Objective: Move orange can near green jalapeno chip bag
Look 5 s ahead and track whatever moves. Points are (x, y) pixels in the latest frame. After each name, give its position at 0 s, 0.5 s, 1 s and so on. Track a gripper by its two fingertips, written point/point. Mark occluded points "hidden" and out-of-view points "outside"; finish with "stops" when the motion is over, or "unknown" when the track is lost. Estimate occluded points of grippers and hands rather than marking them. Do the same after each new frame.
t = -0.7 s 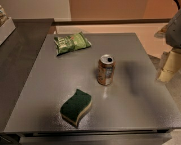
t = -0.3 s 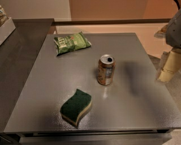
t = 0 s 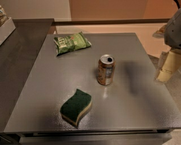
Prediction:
orange soda can: (106, 70) (106, 70) (106, 70) (106, 70) (106, 70) (106, 70) (106, 70) (106, 70) (107, 67) (107, 61) (103, 53)
robot gripper with beige fingers: (158, 82)/(154, 35) (147, 82)/(144, 38) (135, 83)/(133, 40) (123, 83)/(123, 42) (115, 82)/(115, 42) (111, 83)/(112, 44) (109, 84)/(110, 46) (107, 76)/(108, 53) (107, 70)/(108, 53) (107, 63)/(108, 47) (103, 55)/(104, 40)

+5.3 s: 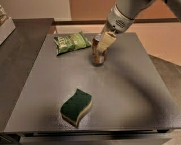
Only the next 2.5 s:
orange soda can: (100, 48) (94, 45) (90, 44) (88, 43) (87, 43) (86, 43)
robot gripper with beige fingers: (100, 50)/(100, 36) (93, 46)/(95, 33) (89, 44)/(90, 32) (86, 43)/(88, 32) (85, 44)/(87, 32) (84, 44)/(86, 32)

